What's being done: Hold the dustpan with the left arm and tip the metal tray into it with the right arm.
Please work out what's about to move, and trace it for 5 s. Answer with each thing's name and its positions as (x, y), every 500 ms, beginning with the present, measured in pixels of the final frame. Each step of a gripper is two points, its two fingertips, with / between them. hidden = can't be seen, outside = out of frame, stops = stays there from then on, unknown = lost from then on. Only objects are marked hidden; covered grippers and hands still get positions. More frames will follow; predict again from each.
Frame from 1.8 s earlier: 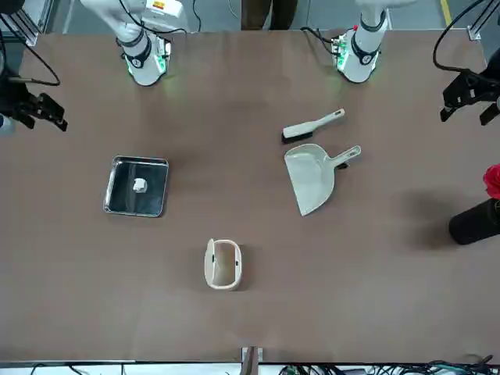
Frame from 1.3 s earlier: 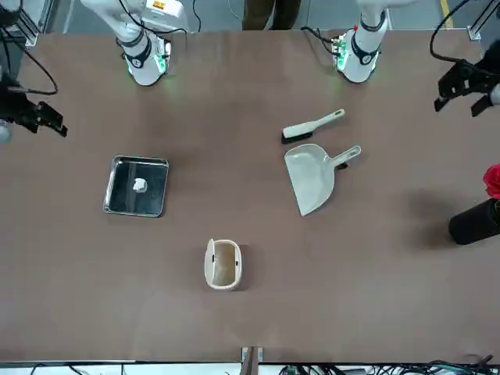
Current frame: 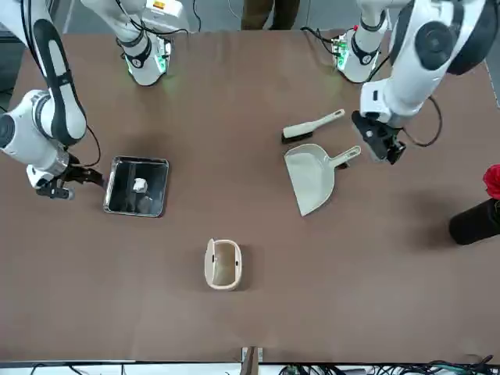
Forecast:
metal tray: (137, 186) (137, 186) (137, 186) (137, 186) (138, 186) (142, 186) (140, 187) (135, 187) (135, 186) (149, 184) (165, 177)
pale green dustpan: (316, 175) (316, 175) (316, 175) (316, 175) (316, 175) (316, 176) (315, 178) (306, 177) (290, 177) (273, 174) (261, 170)
crumpled white paper ball: (140, 185) (140, 185) (140, 185) (140, 185) (141, 185) (144, 185) (143, 185) (138, 185) (138, 184) (153, 183) (176, 184)
left gripper: (103, 184)/(84, 182) (111, 186)/(96, 186) (113, 185)/(104, 189) (113, 184)/(109, 189) (113, 185)/(112, 190) (116, 186)/(115, 190) (113, 188)/(112, 192) (106, 189)/(105, 193) (107, 188)/(106, 192) (122, 185)/(120, 189) (136, 176)/(134, 180)
right gripper: (370, 148)/(392, 163) (351, 156)/(370, 169) (346, 160)/(359, 172) (346, 160)/(354, 173) (347, 160)/(352, 172) (348, 161)/(353, 172) (348, 164)/(352, 174) (340, 165)/(344, 175) (324, 163)/(327, 173) (307, 159)/(310, 169) (293, 154)/(296, 164)

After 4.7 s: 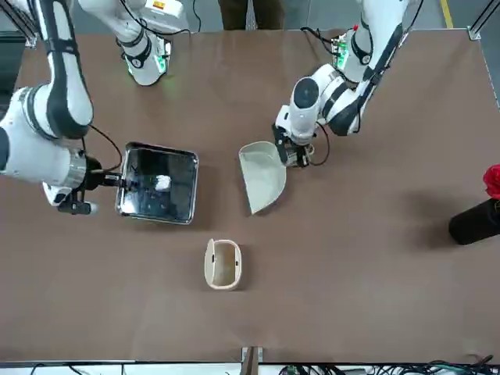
metal tray: (158, 183) (169, 173) (181, 163) (187, 152) (192, 148) (196, 145) (200, 143) (207, 141) (211, 137) (209, 135) (206, 135)
pale green dustpan: (267, 173) (258, 169) (248, 165) stops
crumpled white paper ball: (162, 183) (185, 185) (207, 186) (217, 176) (220, 172) (222, 170) (224, 168) (227, 165) (230, 161) (227, 164) (230, 171)
left gripper: (130, 183)/(128, 187) (140, 171)/(139, 175) (151, 160)/(149, 164) (163, 148)/(162, 152) (173, 141)/(171, 144) (182, 135)/(180, 138) (190, 129)/(189, 132) (200, 123)/(197, 126) (195, 114)/(192, 116) stops
right gripper: (300, 156)/(303, 166) (288, 153)/(291, 162) (275, 149)/(278, 159) stops

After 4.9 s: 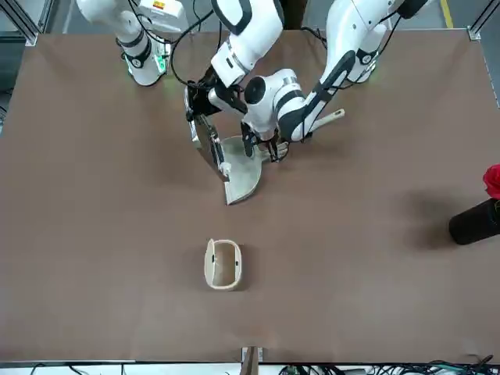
metal tray: (206, 136) (205, 131) (202, 136) (184, 149) (156, 157) (136, 164) (129, 171) (123, 177) (134, 184) (137, 187) (136, 187)
pale green dustpan: (245, 165) (245, 165) (249, 169) (255, 167) (266, 169) (283, 175) (301, 190) (320, 209) (316, 219) (306, 229) (295, 237)
crumpled white paper ball: (226, 168) (248, 181) (256, 184) (262, 182) (275, 184) (295, 189) (316, 200) (337, 216) (336, 224) (323, 235) (292, 234)
left gripper: (194, 112)/(191, 115) (192, 105)/(189, 108) (187, 112)/(184, 114) (170, 131)/(167, 134) (132, 144)/(130, 148) (105, 153)/(102, 157) (98, 163)/(96, 167) (95, 174)/(93, 178) (108, 183)/(106, 187) (106, 184)/(102, 187) (95, 182)/(83, 185)
right gripper: (272, 150)/(275, 160) (272, 150)/(275, 160) (276, 152)/(279, 162) (282, 149)/(286, 159) (298, 149)/(303, 159) (321, 152)/(326, 162) (342, 159)/(348, 169) (362, 169)/(370, 180) (360, 176)/(367, 187) (340, 180)/(347, 191) (328, 187)/(335, 197)

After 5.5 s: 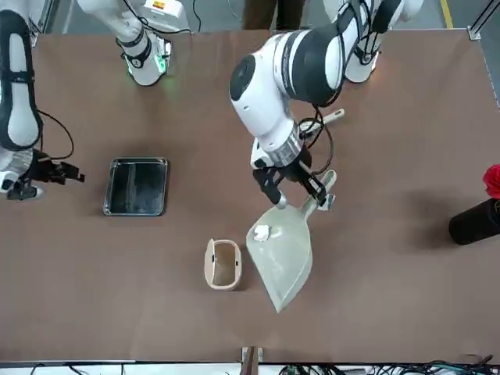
pale green dustpan: (284, 246) (276, 246) (271, 247) (263, 246) (255, 245) (246, 245) (238, 245) (235, 238) (240, 218) (249, 207) (260, 199)
crumpled white paper ball: (262, 233) (255, 235) (250, 240) (245, 245) hidden hidden hidden hidden hidden hidden hidden
left gripper: (84, 180)/(64, 184) (68, 159)/(42, 161) (57, 143)/(26, 144) (55, 135)/(22, 136) (58, 132)/(25, 133) (63, 130)/(30, 131) (68, 128)/(36, 130) stops
right gripper: (316, 194)/(323, 204) (307, 195)/(314, 204) (300, 195)/(307, 205) (292, 192)/(298, 201) (283, 191)/(289, 199) (275, 194)/(280, 201) (266, 196)/(272, 203) (263, 190)/(268, 197) (263, 170)/(268, 177) (269, 159)/(274, 166) (284, 159)/(288, 167)

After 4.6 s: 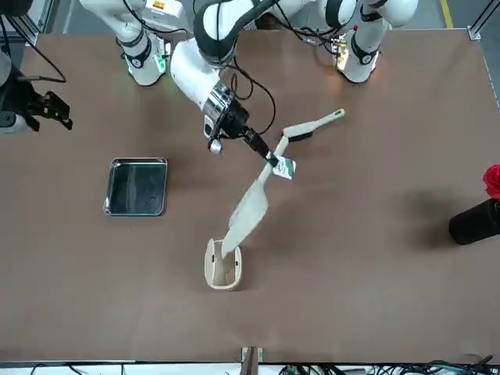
pale green dustpan: (251, 205) (262, 198) (274, 190) (285, 184) (295, 182) (305, 179) stops
left gripper: (71, 129)/(38, 130) (67, 127)/(34, 128) (63, 125)/(29, 126) (60, 124)/(26, 124) (59, 125)/(24, 124) (57, 125)/(23, 124) (58, 125)/(24, 123) (59, 126)/(25, 124) stops
right gripper: (270, 158)/(276, 165) (287, 159)/(291, 167) (303, 161)/(307, 170) (317, 163)/(320, 173) (328, 167)/(330, 177) (338, 170)/(341, 181) (343, 170)/(345, 181) (339, 166)/(341, 179) (343, 163)/(349, 177) (354, 158)/(375, 171) (374, 146)/(406, 152)

